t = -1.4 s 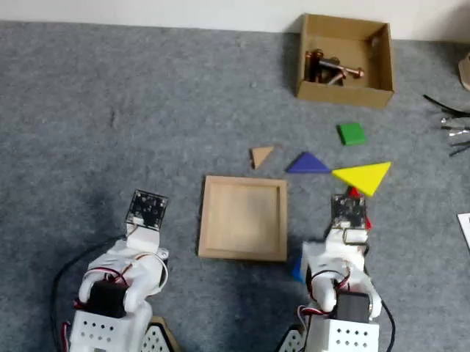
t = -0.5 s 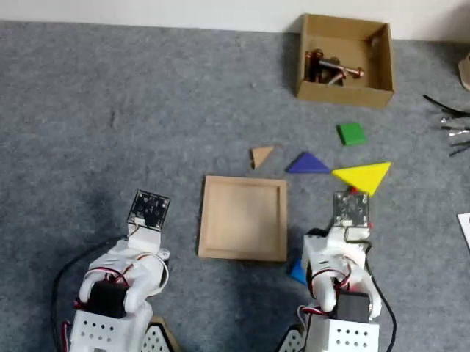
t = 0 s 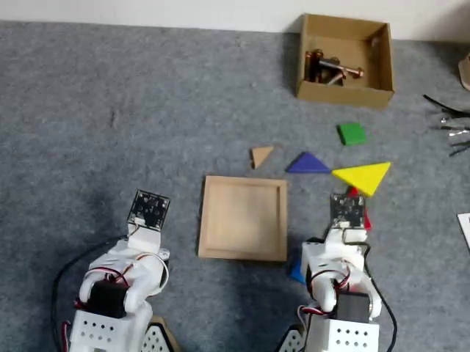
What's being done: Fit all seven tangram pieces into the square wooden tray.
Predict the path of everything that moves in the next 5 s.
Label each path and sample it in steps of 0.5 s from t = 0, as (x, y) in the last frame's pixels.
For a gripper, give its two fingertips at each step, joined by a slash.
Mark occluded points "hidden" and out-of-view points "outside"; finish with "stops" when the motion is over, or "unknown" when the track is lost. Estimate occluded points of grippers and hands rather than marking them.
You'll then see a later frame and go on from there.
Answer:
right gripper: (328, 230)/(335, 230) (334, 227)/(341, 227) (340, 224)/(347, 224) (345, 213)/(352, 212) (350, 193)/(356, 192) (350, 177)/(358, 176) (347, 172)/(360, 170) (317, 161)/(339, 157) (315, 166)/(335, 155) (310, 167)/(328, 152) (310, 172)/(324, 159)

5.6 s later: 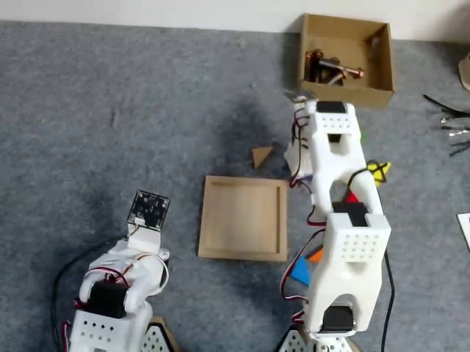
right gripper: (311, 179)/(323, 169) (302, 189)/(311, 181) (302, 187)/(312, 176) (308, 177)/(322, 160) (310, 174)/(324, 152) (312, 178)/(326, 156) (311, 179)/(326, 158) (310, 179)/(325, 158) (309, 180)/(322, 162) (309, 181)/(322, 165) (308, 182)/(323, 167)

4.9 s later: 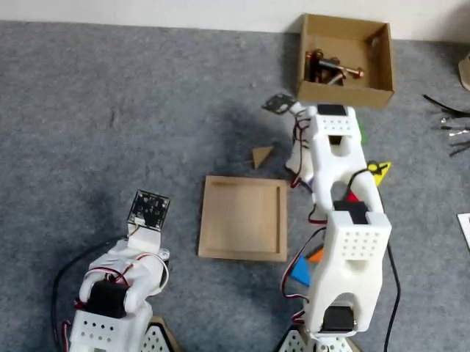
purple triangle: (310, 175) (315, 177) (319, 173) (302, 167) (289, 184) (280, 202) (271, 220) (265, 231) (264, 233) (263, 237) (264, 239)
right gripper: (308, 182)/(322, 167) (310, 181)/(326, 169) (313, 176)/(330, 165) (295, 170)/(312, 159) (281, 184)/(300, 177) (272, 200)/(291, 198) (264, 217)/(282, 220) (258, 227)/(277, 232) (258, 228)/(275, 236) (258, 231)/(275, 240) (258, 233)/(275, 243)

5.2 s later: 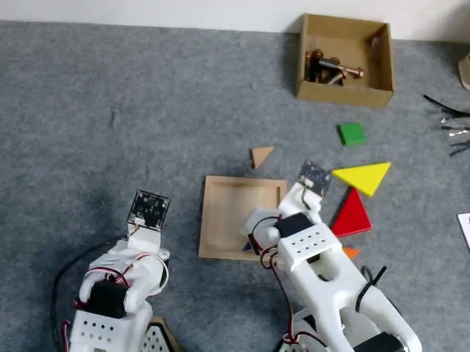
right gripper: (258, 233)/(275, 243) (258, 233)/(277, 244) (257, 231)/(281, 244) (257, 224)/(282, 232) (260, 222)/(283, 224) (263, 220)/(283, 215) (261, 224)/(276, 215) (257, 233)/(265, 227) (260, 239)/(267, 235) (267, 238)/(273, 234) (269, 231)/(275, 228)

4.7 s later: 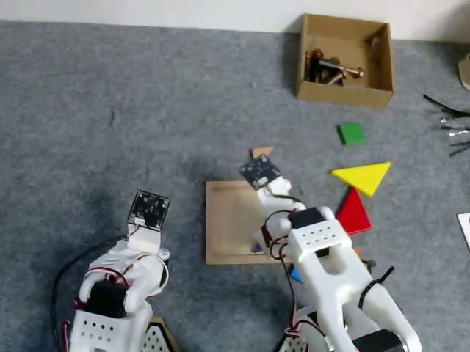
right gripper: (272, 234)/(278, 230) (268, 230)/(273, 226) (269, 233)/(275, 229) (273, 241)/(278, 237) (269, 245)/(275, 241) (262, 242)/(268, 237) (261, 240)/(267, 235) (266, 248)/(272, 244) (274, 247)/(280, 243) (287, 231)/(292, 228) (322, 193)/(328, 192)

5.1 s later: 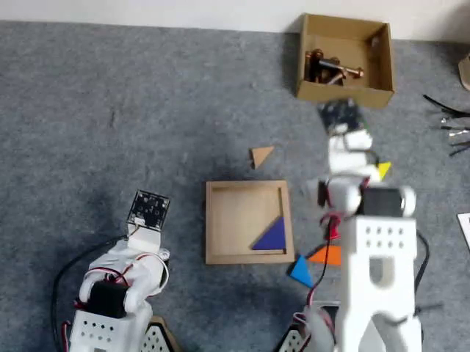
large yellow triangle: (364, 177) (364, 177) (364, 177) (364, 177) (364, 177) (364, 178) (363, 180) (362, 182) (359, 181) (353, 175) (347, 169)
large red triangle: (351, 218) (351, 218) (351, 218) (351, 218) (351, 218) (351, 218) (349, 218) (348, 218) (345, 218) (338, 218) (331, 218)
right gripper: (330, 184)/(336, 183) (358, 160)/(366, 160) (361, 159)/(376, 157) (368, 170)/(385, 159) (372, 183)/(385, 161) (371, 192)/(376, 164) (370, 193)/(374, 167) (369, 194)/(372, 171) (365, 193)/(368, 172) (355, 188)/(362, 169) (345, 183)/(355, 166)

